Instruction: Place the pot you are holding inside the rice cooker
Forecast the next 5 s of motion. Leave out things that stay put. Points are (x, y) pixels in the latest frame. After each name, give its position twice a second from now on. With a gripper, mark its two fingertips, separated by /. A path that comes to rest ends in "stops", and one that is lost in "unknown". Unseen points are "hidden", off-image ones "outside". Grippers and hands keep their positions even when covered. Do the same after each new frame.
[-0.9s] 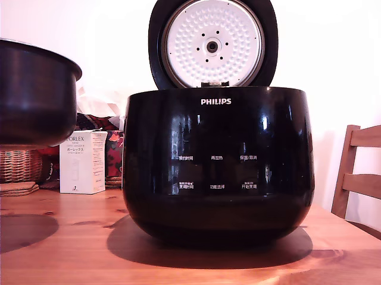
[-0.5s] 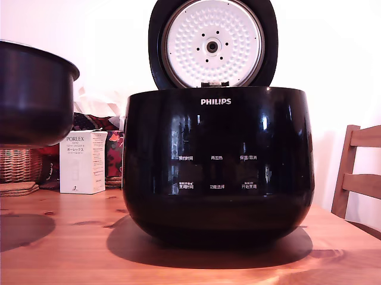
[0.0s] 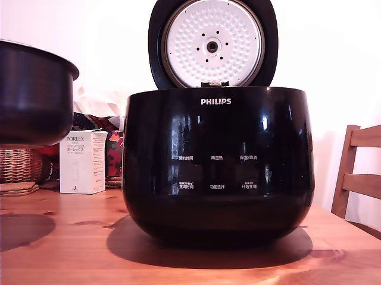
black inner pot: (10, 95) (70, 32) (146, 8) (190, 33) (204, 52) (210, 80) (209, 88) (209, 95) (210, 106) (211, 115) (211, 122)
black robot gripper: outside outside outside outside (176, 48)/(182, 43) (170, 66)/(176, 61) (166, 76)/(173, 71) (166, 82)/(173, 77) (166, 89)/(174, 85) (166, 93)/(175, 89) (166, 93)/(176, 90)

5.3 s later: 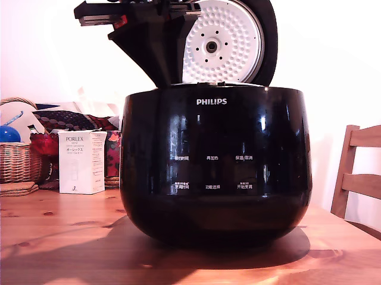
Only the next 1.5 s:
black robot gripper: (166, 93)/(177, 90) (160, 75)/(169, 72) (151, 58)/(160, 57) (148, 61)/(156, 59)

